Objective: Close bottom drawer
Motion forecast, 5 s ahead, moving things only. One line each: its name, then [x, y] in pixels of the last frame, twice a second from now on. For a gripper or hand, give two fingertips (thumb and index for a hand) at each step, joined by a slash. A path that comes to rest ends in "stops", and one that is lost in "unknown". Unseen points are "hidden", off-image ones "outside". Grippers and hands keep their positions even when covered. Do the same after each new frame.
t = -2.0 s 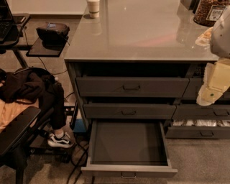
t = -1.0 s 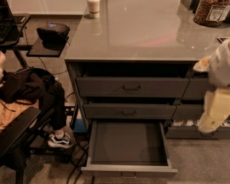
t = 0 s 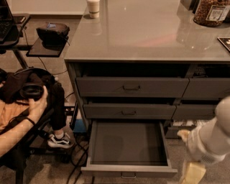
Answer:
robot gripper: [178, 133]/[183, 183] [178, 160]/[184, 183] [179, 161]/[181, 183] [179, 160]/[182, 183] [180, 159]/[183, 183] [179, 161]/[182, 183] [177, 164]/[180, 183] [174, 168]/[178, 183] [172, 175]/[176, 183] [171, 182]/[174, 183] [167, 182]/[171, 183]
human hand: [31, 98]/[44, 86] [40, 97]/[53, 87] outside [0, 88]/[4, 84] outside outside [0, 85]/[11, 83] [0, 97]/[10, 97] [0, 104]/[6, 105] [0, 85]/[4, 84] [0, 87]/[11, 84]

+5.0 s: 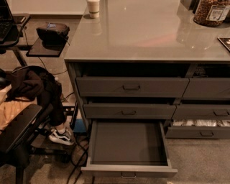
gray drawer with metal handle: [128, 148] [128, 148] [128, 147] [128, 144] [128, 137] [128, 137] [128, 137] [128, 133] [128, 130] [128, 128] [128, 128]
robot gripper: [167, 182]/[171, 183] [163, 181]/[167, 183] [158, 176]/[162, 183] [155, 171]/[158, 183] [151, 164]/[154, 183] [151, 163]/[154, 183] [153, 156]/[155, 183] [153, 151]/[155, 183] [153, 148]/[155, 179] [152, 147]/[153, 177] [146, 149]/[148, 178]
human hand: [0, 87]/[11, 84] [0, 81]/[14, 79] [2, 68]/[19, 68] [4, 60]/[20, 61] outside [14, 74]/[30, 74] [20, 72]/[35, 71] [22, 71]/[36, 71] [21, 80]/[35, 82] [21, 81]/[36, 85] [26, 68]/[40, 70]

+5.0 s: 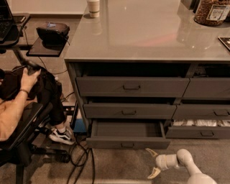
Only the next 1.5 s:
gray drawer with metal handle: [128, 128] [128, 126] [127, 121] [127, 120]
robot gripper: [146, 149]/[148, 178] [149, 143]/[150, 172] [152, 134]/[153, 162] [153, 134]/[154, 161]
human hand: [26, 68]/[40, 70] [28, 62]/[42, 61] [0, 83]/[4, 83] [17, 82]/[29, 83]

